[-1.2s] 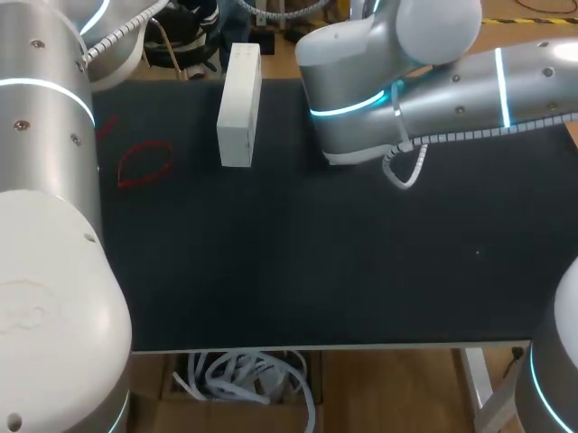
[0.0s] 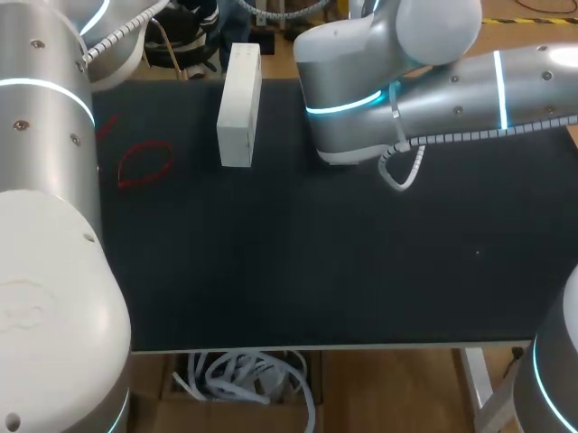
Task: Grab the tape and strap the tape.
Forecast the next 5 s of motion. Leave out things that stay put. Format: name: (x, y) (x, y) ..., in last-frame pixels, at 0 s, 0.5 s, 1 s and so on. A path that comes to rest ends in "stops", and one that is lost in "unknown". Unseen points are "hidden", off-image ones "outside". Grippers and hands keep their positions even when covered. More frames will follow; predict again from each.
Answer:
robot's right gripper: (381, 12) (378, 12) (375, 11) (373, 12) (370, 10) (367, 10) (366, 9) (363, 8) (360, 10) stops

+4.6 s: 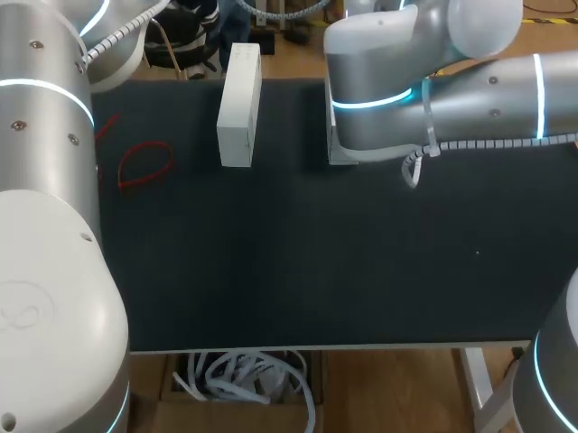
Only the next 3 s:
red zip tie: hidden hidden hidden (370, 34) (370, 34) (328, 25) (228, 42)
robot's left gripper: (346, 7) (346, 7) (346, 7) (346, 7) (346, 7) (306, 7) (198, 18)
robot's right gripper: (358, 12) (361, 14) (376, 22) (419, 28) (437, 24) stops

